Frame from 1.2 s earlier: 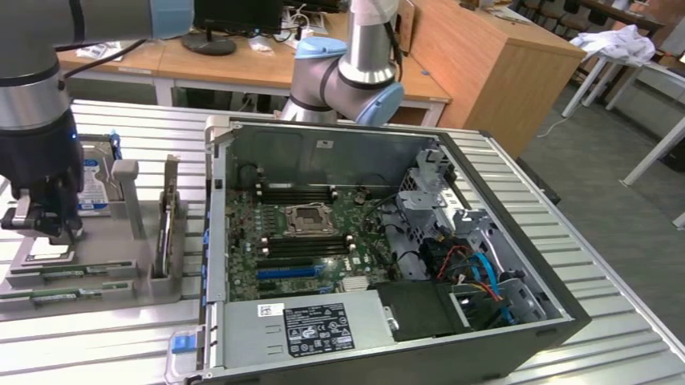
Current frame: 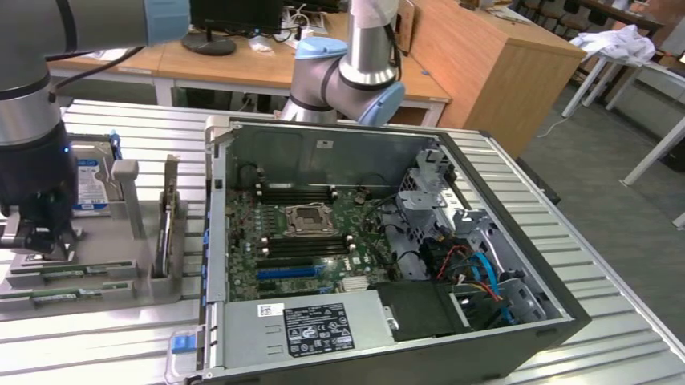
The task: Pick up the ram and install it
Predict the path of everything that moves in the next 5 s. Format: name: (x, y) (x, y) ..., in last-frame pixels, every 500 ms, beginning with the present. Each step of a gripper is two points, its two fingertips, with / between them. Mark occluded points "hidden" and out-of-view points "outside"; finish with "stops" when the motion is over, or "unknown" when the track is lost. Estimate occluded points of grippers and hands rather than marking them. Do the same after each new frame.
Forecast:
gripper: (65, 244)/(57, 258) (63, 247)/(56, 261) (63, 247)/(56, 262) (65, 251)/(58, 266) (66, 255)/(59, 270) (67, 259)/(61, 273) (68, 260)/(61, 275) (67, 262)/(60, 277) (66, 265)/(59, 280) stops

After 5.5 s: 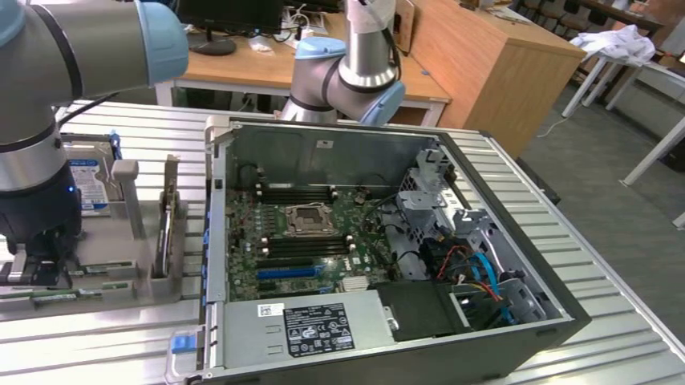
gripper: (68, 272)/(62, 287) (69, 274)/(62, 289) (69, 274)/(63, 289) (68, 274)/(63, 289) (69, 274)/(63, 289) (74, 274)/(69, 289) (81, 274)/(77, 288) (82, 274)/(78, 289) (83, 277)/(79, 292) stops

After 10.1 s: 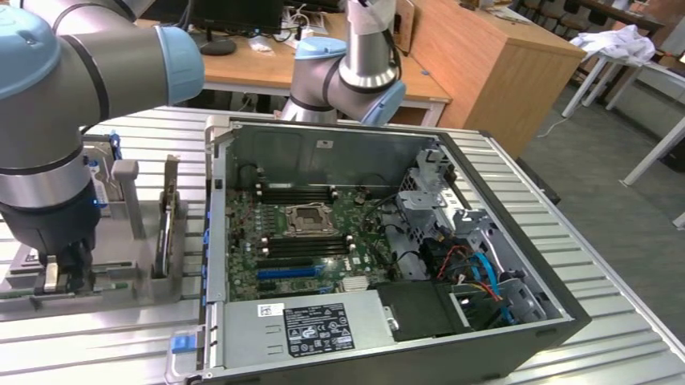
green RAM stick: (59, 293) (57, 290) (53, 284) (49, 276) (46, 265) (42, 254) (39, 243) (36, 232) (33, 221) (30, 210) (26, 198)
gripper: (83, 287)/(83, 288) (82, 282)/(81, 282) (79, 275)/(79, 276) (76, 267)/(76, 268) (73, 258)/(73, 259) (70, 247)/(69, 248) (66, 235)/(65, 236) (62, 223)/(61, 224) (58, 212)/(57, 213) (54, 200)/(54, 201) (51, 189)/(50, 190)

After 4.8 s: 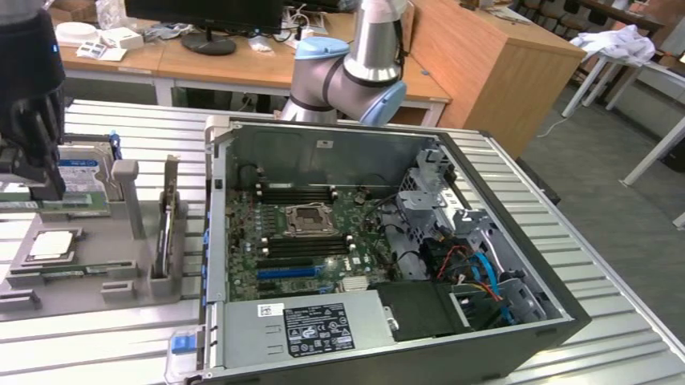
green RAM stick: (28, 202) (24, 192) (22, 184) (21, 179) (20, 174) (18, 169) (26, 168) (36, 168) (45, 168) (60, 168) (78, 169)
gripper: (52, 194)/(52, 195) (48, 183)/(48, 183) (45, 173)/(45, 174) (42, 164)/(42, 165) (40, 159)/(40, 160) (40, 159)/(40, 160) (42, 159)/(42, 160) (51, 159)/(51, 160) (67, 159)/(67, 160) (87, 160)/(87, 161) (107, 161)/(107, 162)

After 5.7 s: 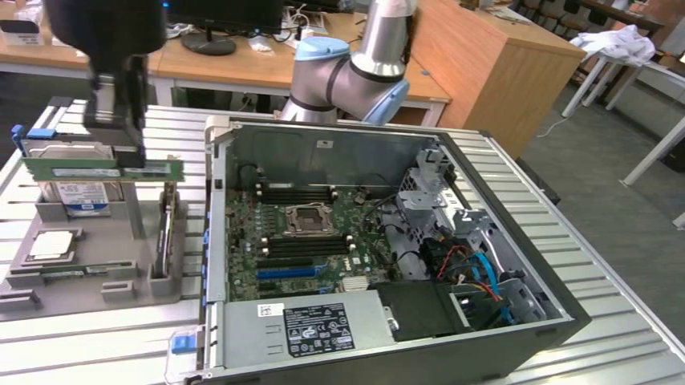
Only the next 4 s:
green RAM stick: (104, 170) (131, 171) (156, 171) (178, 171) (198, 172) (218, 172) (238, 173) (258, 173) (278, 173)
gripper: (139, 162)/(139, 163) (161, 162)/(161, 163) (183, 163)/(183, 164) (203, 164)/(203, 164) (222, 164)/(222, 165) (242, 165)/(242, 166) (261, 165)/(261, 166) (281, 166)/(281, 167) (300, 167)/(300, 167)

